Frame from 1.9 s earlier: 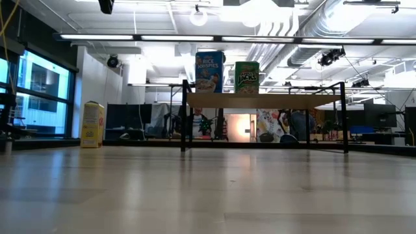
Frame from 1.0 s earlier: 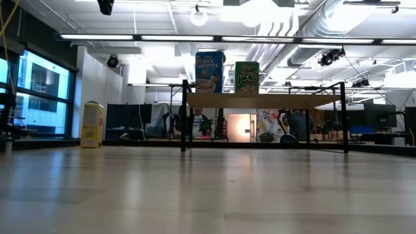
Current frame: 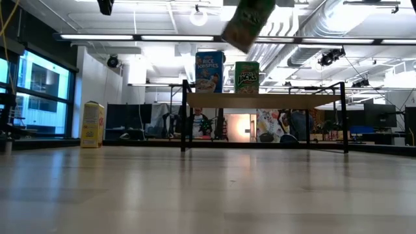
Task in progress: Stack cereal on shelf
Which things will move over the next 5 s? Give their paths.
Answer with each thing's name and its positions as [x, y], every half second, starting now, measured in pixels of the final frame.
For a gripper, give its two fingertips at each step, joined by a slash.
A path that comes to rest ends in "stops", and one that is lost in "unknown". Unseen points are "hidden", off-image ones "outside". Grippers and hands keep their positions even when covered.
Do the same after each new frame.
green Apple Jacks cereal box: [250, 20] [265, 60] [261, 67] [259, 69] [255, 71] [252, 72] stops
robot's right gripper: [251, 9]/[252, 11] [264, 50]/[266, 51] [259, 56]/[261, 57] [260, 57]/[262, 58] [253, 55]/[258, 58] [247, 53]/[252, 55] [254, 24]/[259, 29] [268, 32]/[274, 41] [258, 71]/[259, 72] [261, 76]/[261, 76] [264, 79]/[264, 79]

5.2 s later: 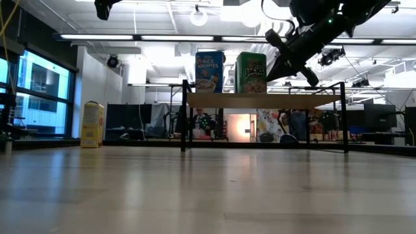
robot's right gripper: [266, 80]/[266, 80] [287, 68]/[287, 68] [281, 16]/[281, 16] outside/[264, 15] outside outside outside outside outside outside outside

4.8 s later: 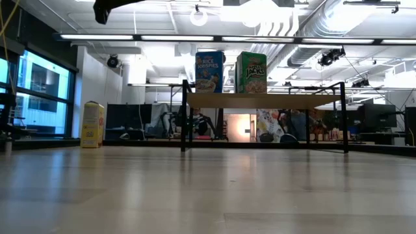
yellow Corn Pops cereal box: hidden [382, 8] [300, 2] [284, 23] [291, 51] [295, 69] [295, 72] [295, 75] [292, 77] stops
robot's right gripper: outside outside outside [308, 13]/[317, 16] [292, 47]/[300, 49] [288, 64]/[297, 66] [291, 67]/[300, 68] [290, 68]/[302, 69] [286, 68]/[299, 69] [284, 58]/[297, 61] [285, 27]/[297, 33]

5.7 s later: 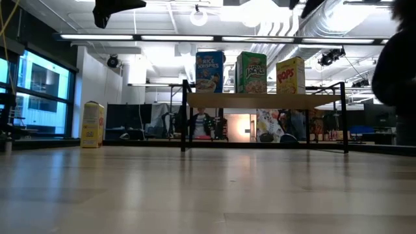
robot's left gripper: [147, 3]/outside [147, 3]/outside [147, 3]/outside [147, 4]/outside [147, 4]/outside [147, 5]/outside [147, 5]/outside [147, 5]/outside [145, 1]/outside [138, 6]/outside [137, 9]/outside
robot's right gripper: [290, 11]/[302, 18] [281, 23]/[293, 38] [284, 22]/[292, 32] [294, 33]/[294, 34] [282, 49]/[282, 49] [290, 68]/[290, 68] [293, 74]/[293, 74] [301, 78]/[301, 78] [295, 70]/[295, 70] [287, 28]/[287, 28] [287, 26]/[287, 26]

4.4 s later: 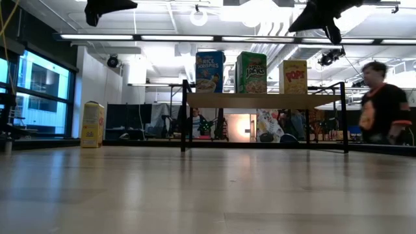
robot's left gripper: [138, 4]/outside [137, 9]/outside [137, 10]/outside [134, 17]/outside [117, 51]/[129, 43] [116, 65]/[128, 59] [118, 63]/[129, 58] [117, 64]/[129, 58] [111, 68]/[126, 61] [109, 71]/[124, 64] [87, 83]/[109, 82]

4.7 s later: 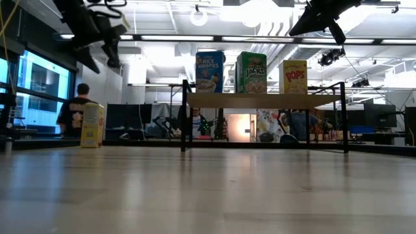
yellow cereal box: [92, 125] [92, 125] [92, 125] [92, 125] [92, 125] [92, 125] [94, 125] [98, 125] [107, 103] [140, 53] [167, 20]
robot's left gripper: [101, 73]/[120, 68] [84, 94]/[106, 93] [76, 97]/[100, 98] [79, 103]/[103, 104] [78, 110]/[102, 111] [77, 113]/[102, 115] [86, 119]/[105, 120] [92, 120]/[104, 120] [100, 101]/[110, 100] [131, 54]/[138, 49] [152, 7]/outside
robot's right gripper: [289, 34]/[289, 34] [290, 35]/[290, 35] [290, 35]/[290, 35] [290, 35]/[290, 35] [290, 35]/[290, 35] [290, 35]/[290, 35] [290, 35]/[290, 35] [290, 35]/[290, 35] [290, 35]/[290, 35] [290, 36]/[290, 36] [268, 17]/[268, 17]

